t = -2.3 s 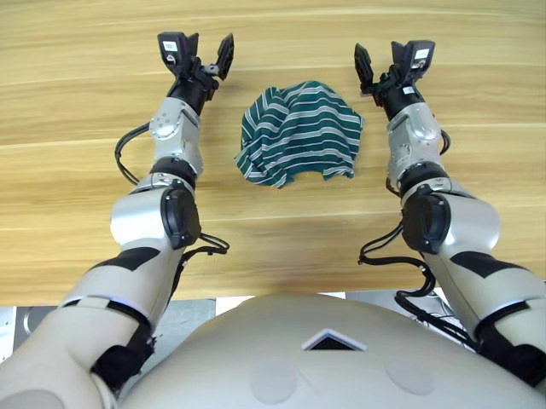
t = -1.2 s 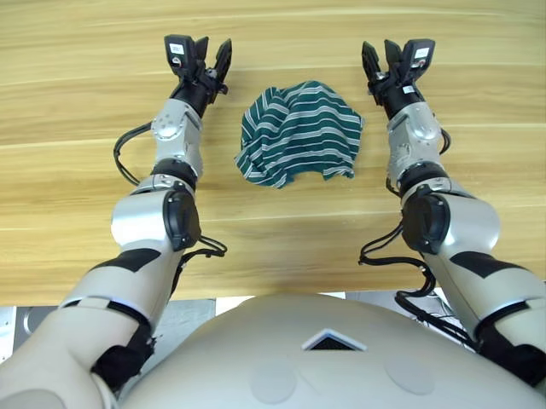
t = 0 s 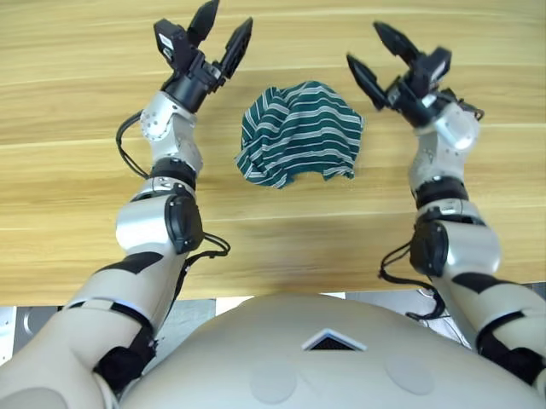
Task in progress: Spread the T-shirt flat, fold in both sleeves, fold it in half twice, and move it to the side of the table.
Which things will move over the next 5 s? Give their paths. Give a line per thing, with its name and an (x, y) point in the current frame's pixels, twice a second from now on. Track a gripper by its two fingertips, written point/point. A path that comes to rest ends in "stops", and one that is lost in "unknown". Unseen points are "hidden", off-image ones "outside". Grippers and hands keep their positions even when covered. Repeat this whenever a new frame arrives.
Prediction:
green striped T-shirt: (299, 134) (298, 132) (298, 131) (298, 131) (298, 131) (299, 130) (295, 134) (287, 130) (279, 128) stops
left gripper: (218, 0)/(252, 17) (241, 78)/(256, 107) (259, 131)/(260, 173) (254, 96)/(261, 152) (260, 118)/(260, 162) (251, 101)/(255, 142) (239, 110)/(239, 146) (207, 103)/(210, 138) (182, 75)/(192, 119) (199, 116)/(203, 157) (214, 155)/(212, 183)
right gripper: (374, 22)/(347, 54) (353, 103)/(339, 138) (338, 153)/(330, 192) (339, 99)/(326, 137) (337, 111)/(328, 142) (345, 115)/(338, 144) (355, 119)/(349, 148) (392, 122)/(384, 149) (411, 113)/(399, 142) (365, 149)/(358, 178) (330, 179)/(328, 200)

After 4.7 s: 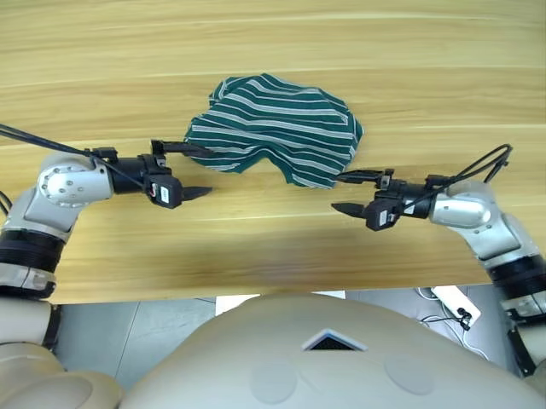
green striped T-shirt: (276, 129) (276, 129) (276, 129) (277, 129) (280, 90) (285, 196) (284, 78) (306, 26) (312, 76) (312, 131) (311, 135)
left gripper: (215, 153)/(212, 189) (213, 156)/(211, 179) (212, 162)/(211, 167) (219, 161)/(218, 165) (152, 21)/(154, 27) (101, 117)/(100, 125) outside (171, 0)/(174, 0) (201, 102)/(202, 104) (230, 198)/(229, 202) (224, 169)/(223, 179)
right gripper: (334, 177)/(331, 204) (328, 180)/(325, 197) (323, 184)/(322, 189) (322, 183)/(322, 188) (424, 59)/(421, 66) (481, 172)/(480, 180) outside (452, 0)/(449, 0) (414, 107)/(412, 109) (367, 205)/(367, 215) (323, 168)/(324, 198)

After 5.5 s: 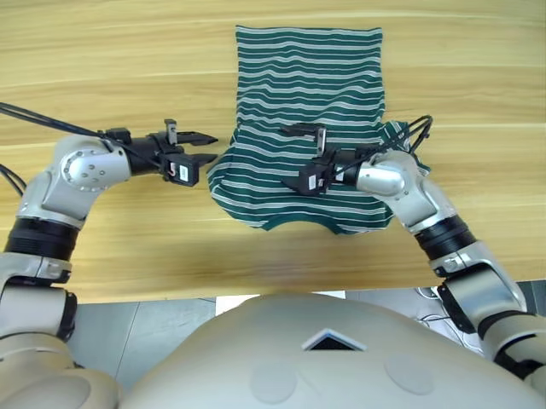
green striped T-shirt: (310, 138) (310, 138) (310, 139) (315, 142) (317, 143) (317, 144) (314, 147) (318, 151) (318, 152) (320, 157) (321, 158)
left gripper: (218, 140)/(218, 156) (218, 149)/(215, 163) (151, 145)/(148, 159) (169, 114)/(170, 132) (229, 149)/(227, 166) (231, 151)/(229, 167) (182, 136)/(181, 152) (223, 168)/(220, 183) (213, 158)/(211, 173) (216, 153)/(215, 169) (229, 175)/(226, 191)
right gripper: (279, 130)/(281, 181) (280, 133)/(282, 181) (289, 131)/(291, 179) (298, 143)/(298, 190) (304, 143)/(305, 191) (308, 141)/(309, 189) (314, 141)/(313, 189) (317, 152)/(315, 201) (314, 161)/(313, 211) (308, 183)/(311, 234) (300, 192)/(305, 242)

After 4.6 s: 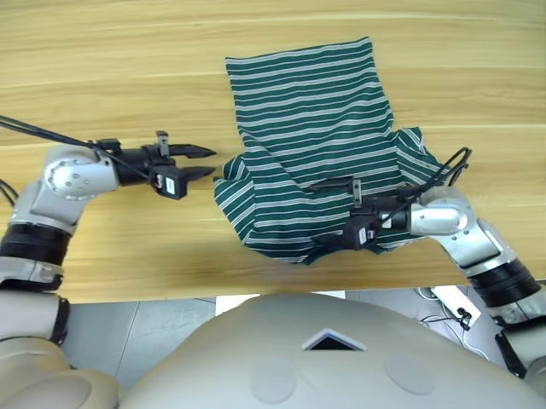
green striped T-shirt: (321, 158) (321, 158) (317, 159) (317, 159) (311, 159) (299, 158) stops
left gripper: (217, 153)/(216, 169) (232, 181)/(229, 196) (194, 166)/(191, 181) (221, 173)/(220, 189) (210, 174)/(209, 188) (178, 155)/(178, 170) (173, 161)/(174, 177) (183, 169)/(183, 186) (190, 169)/(189, 184) (194, 170)/(192, 179) (197, 166)/(195, 170)
right gripper: (307, 187)/(311, 239) (298, 193)/(304, 243) (304, 159)/(303, 214) (307, 153)/(304, 209) (311, 146)/(307, 202) (328, 130)/(318, 189) (341, 119)/(328, 179) (341, 121)/(328, 180) (339, 124)/(327, 182) stops

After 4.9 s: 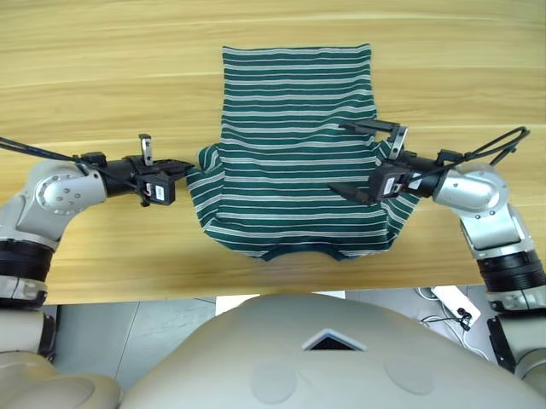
left gripper: (195, 164)/(193, 169) (205, 170)/(203, 174) (210, 160)/(209, 165) (223, 143)/(223, 147) (257, 157)/(256, 160) (266, 153)/(265, 158) (285, 146)/(282, 174) (230, 101)/(235, 149) (225, 119)/(230, 163) (234, 112)/(239, 157) (241, 106)/(246, 150)
right gripper: (338, 126)/(328, 185) (336, 129)/(325, 188) (333, 134)/(323, 190) (331, 136)/(322, 193) (330, 136)/(322, 193) (328, 136)/(319, 193) (328, 135)/(319, 193) (344, 122)/(326, 181) (345, 119)/(327, 179) (344, 120)/(326, 179) (341, 122)/(325, 181)

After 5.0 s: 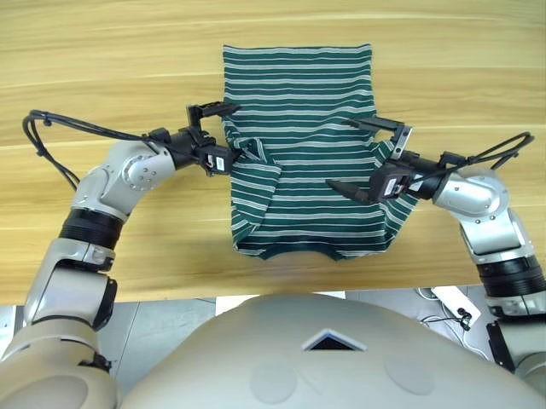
left gripper: (241, 106)/(246, 150) (246, 88)/(253, 138) (232, 75)/(244, 130) (232, 77)/(243, 131) (233, 78)/(244, 132) (234, 78)/(245, 131) (236, 78)/(246, 130) (238, 78)/(248, 131) (242, 93)/(252, 148) (245, 149)/(243, 199) (247, 202)/(234, 247)
right gripper: (341, 122)/(325, 181) (387, 113)/(367, 170) (453, 149)/(429, 196) (434, 165)/(422, 190) (419, 171)/(414, 185) (405, 171)/(403, 179) (366, 167)/(365, 173) (330, 177)/(330, 182) (357, 144)/(349, 173) (363, 179)/(360, 213) (361, 222)/(366, 255)

